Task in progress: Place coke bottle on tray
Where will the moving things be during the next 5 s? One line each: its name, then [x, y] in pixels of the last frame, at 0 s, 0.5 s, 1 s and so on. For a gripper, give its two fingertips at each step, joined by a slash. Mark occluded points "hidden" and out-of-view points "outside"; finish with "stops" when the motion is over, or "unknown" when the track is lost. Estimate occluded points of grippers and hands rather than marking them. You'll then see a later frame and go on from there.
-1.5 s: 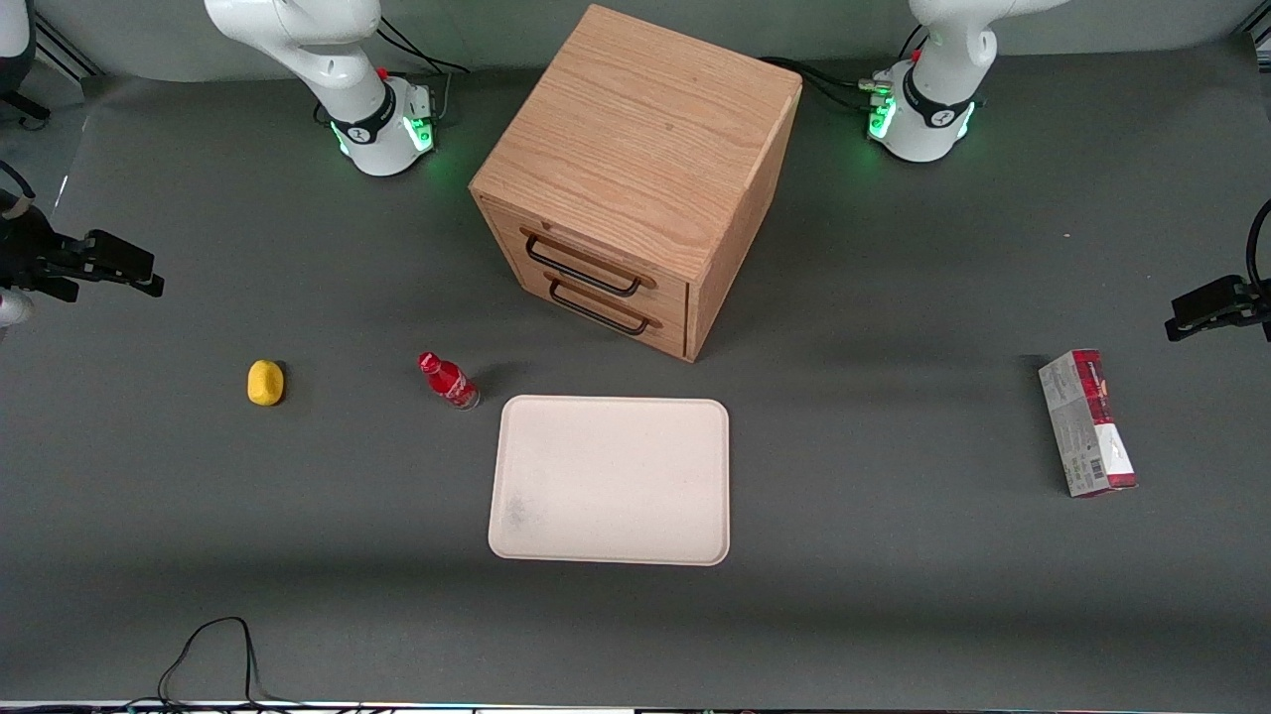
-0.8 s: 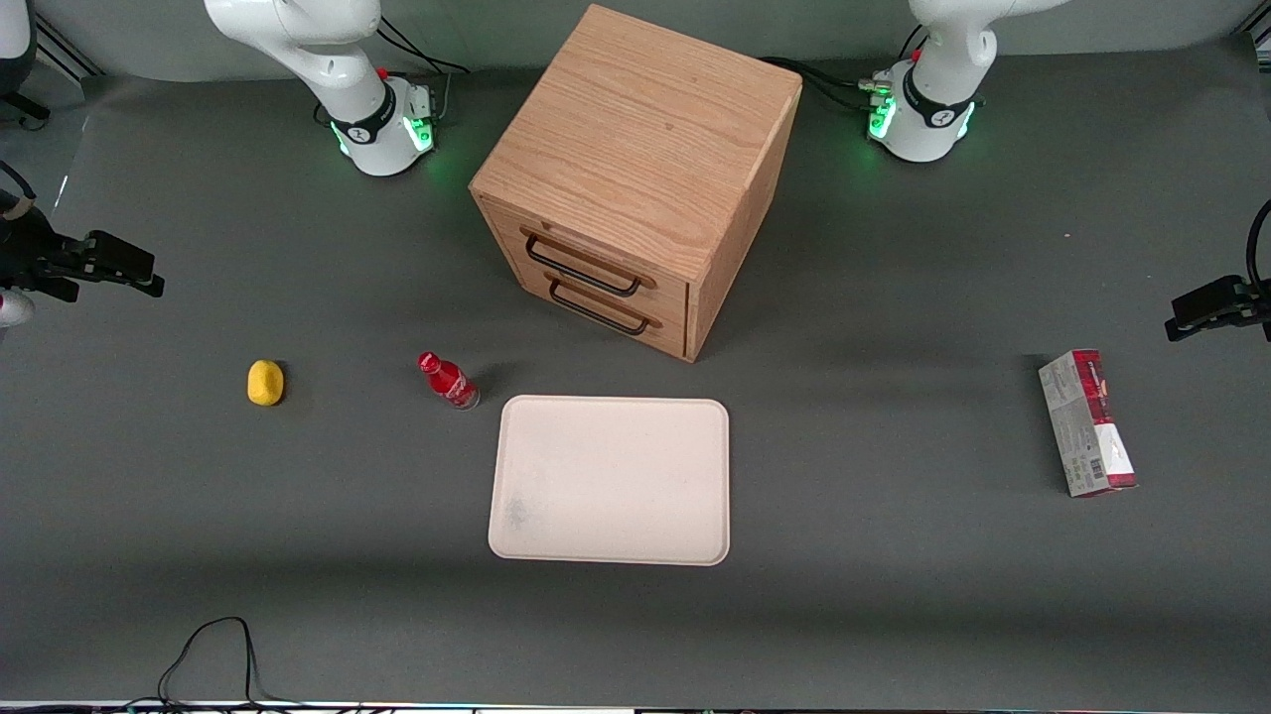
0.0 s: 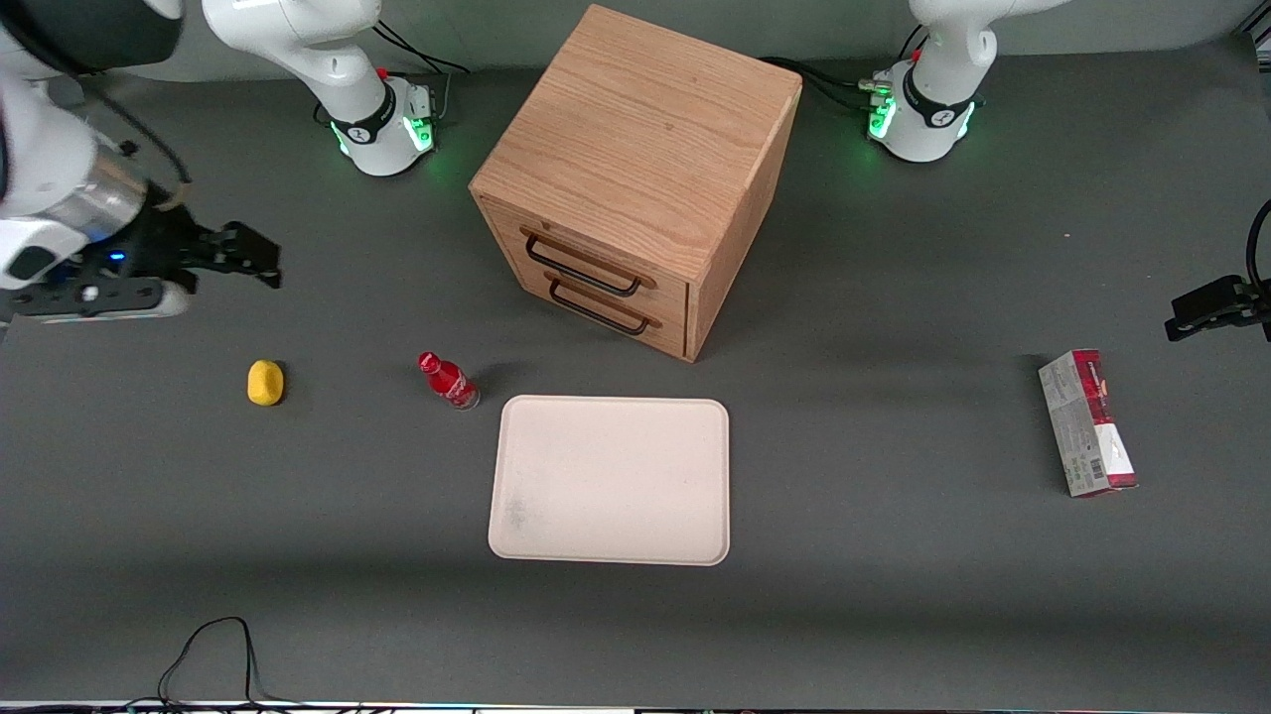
red coke bottle: [449, 381] [449, 381] [449, 381] [449, 381] [449, 381] [449, 381] [449, 381] [443, 378] [435, 375] [413, 361] [367, 325]
gripper: [199, 287]/[276, 282] [307, 289]/[382, 281] [334, 322]/[405, 315] [366, 351]/[429, 346] [384, 362]/[444, 357] [397, 374]/[454, 370] [402, 374]/[458, 369] [412, 371]/[452, 368] [423, 373]/[442, 371] [381, 350]/[403, 348] [317, 298]/[343, 296]

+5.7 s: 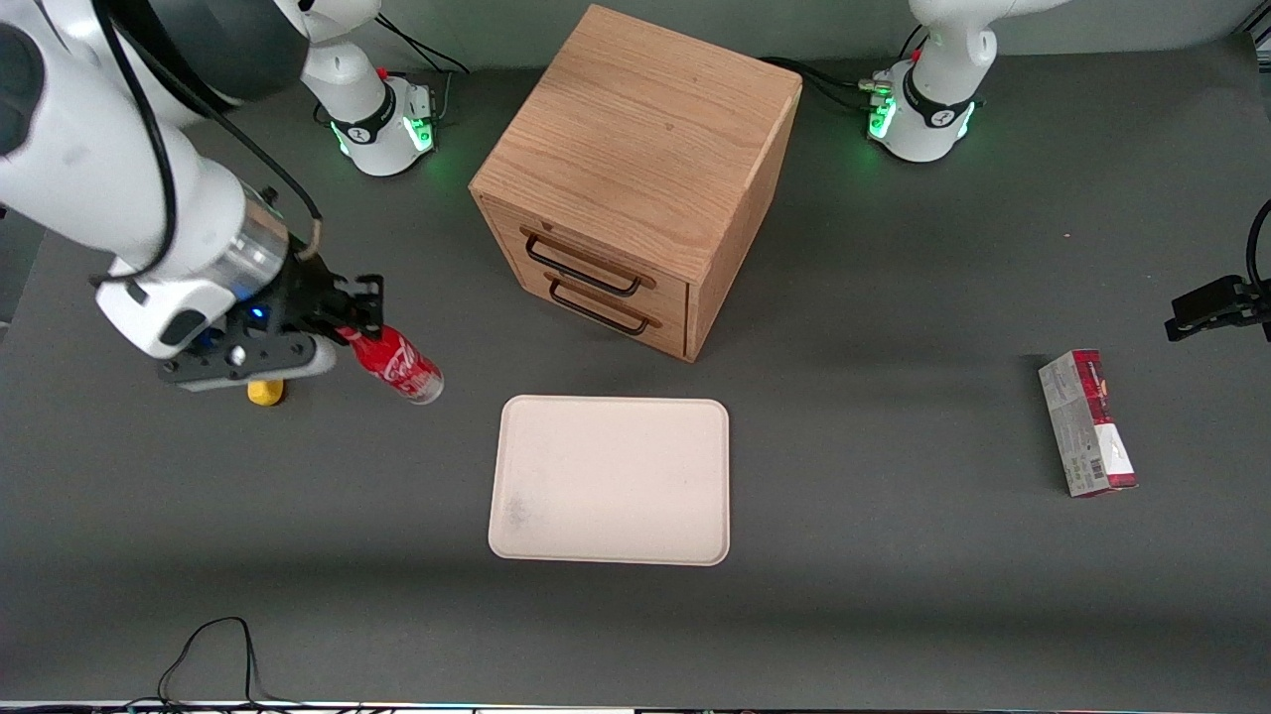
red coke bottle: [393, 361] [443, 414] [480, 435] [502, 472] [518, 488] stops
gripper: [351, 337]/[377, 334] [407, 400]/[434, 396] [443, 414]/[468, 409] [472, 458]/[495, 454] [494, 482]/[514, 478] [486, 485]/[525, 478] [467, 482]/[530, 471] [405, 393]/[479, 383] [300, 299]/[379, 295] [149, 297]/[226, 290] [110, 304]/[186, 299]

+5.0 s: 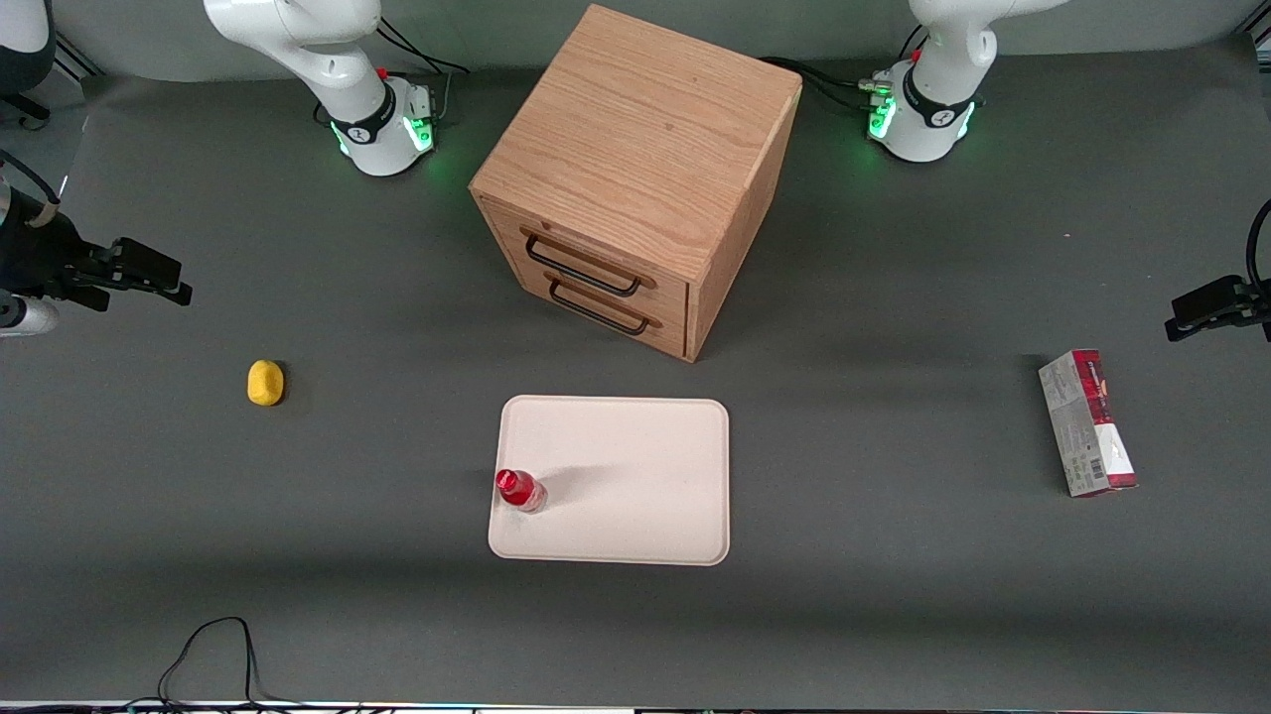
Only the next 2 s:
gripper: [111, 304]/[187, 298] [93, 284]/[169, 281] stops

